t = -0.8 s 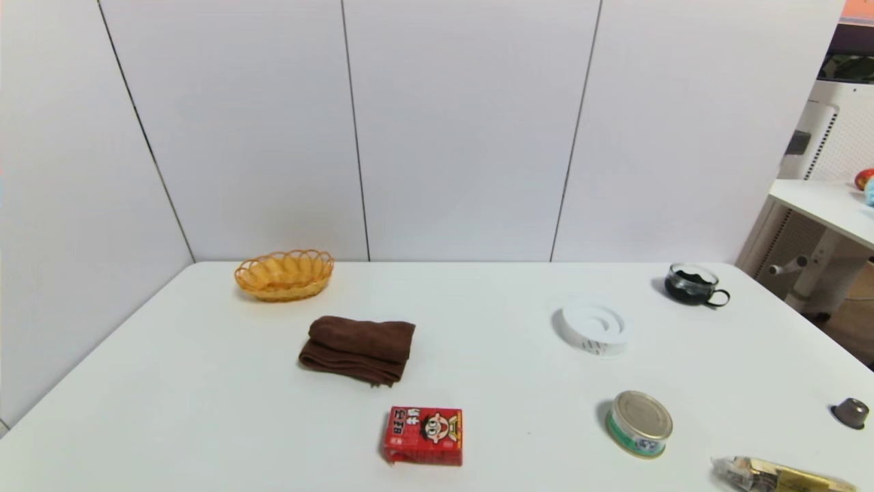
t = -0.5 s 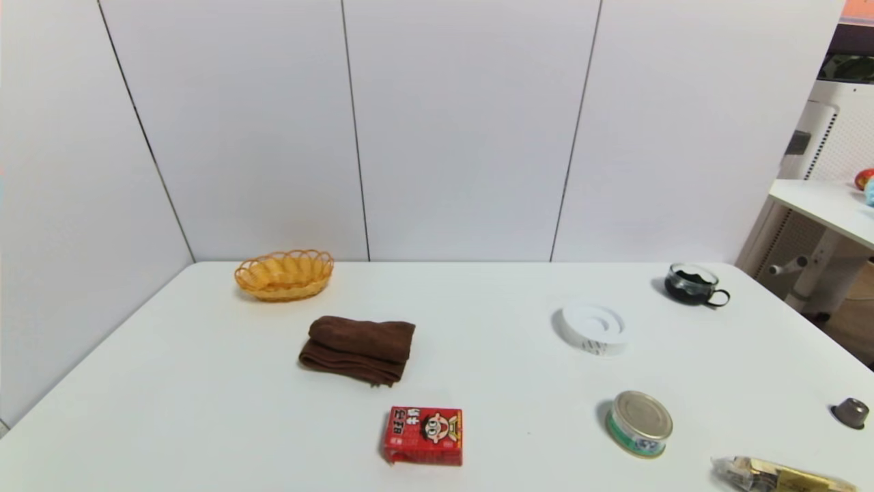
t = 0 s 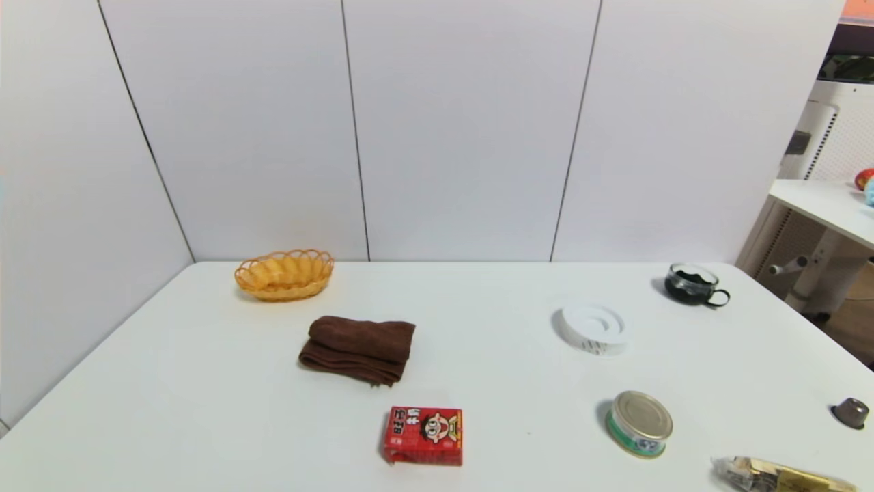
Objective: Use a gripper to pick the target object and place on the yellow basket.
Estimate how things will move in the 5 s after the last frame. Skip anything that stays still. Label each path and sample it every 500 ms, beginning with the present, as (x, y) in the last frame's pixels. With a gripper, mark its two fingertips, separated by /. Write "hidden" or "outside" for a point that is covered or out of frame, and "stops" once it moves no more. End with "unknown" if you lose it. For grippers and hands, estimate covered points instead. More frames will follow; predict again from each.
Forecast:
brown folded towel: (358, 350) (358, 350) (358, 350) (358, 350) (358, 350) (358, 350) (358, 350) (358, 350) (355, 350) (328, 297) (298, 235)
robot's left gripper: outside outside (37, 275)/(127, 328) (244, 262)/(241, 336) (333, 284)/(325, 345) (352, 301)/(346, 357) (357, 320)/(351, 373) (355, 323)/(354, 371) (350, 338)/(351, 357) (344, 270)/(346, 279) (291, 220)/(295, 228)

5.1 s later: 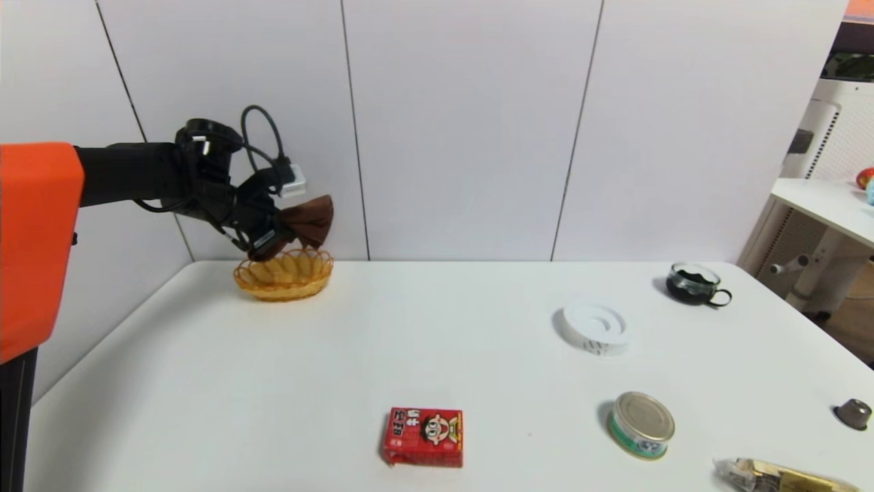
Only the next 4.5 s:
brown folded towel: (294, 227) (286, 242) (289, 254) stops
robot's left gripper: (286, 221)/(290, 228) (275, 236)/(278, 243) (274, 233)/(285, 260) (268, 226)/(282, 262) (187, 252)/(209, 300) (66, 365)/(135, 424) (3, 467)/outside outside stops

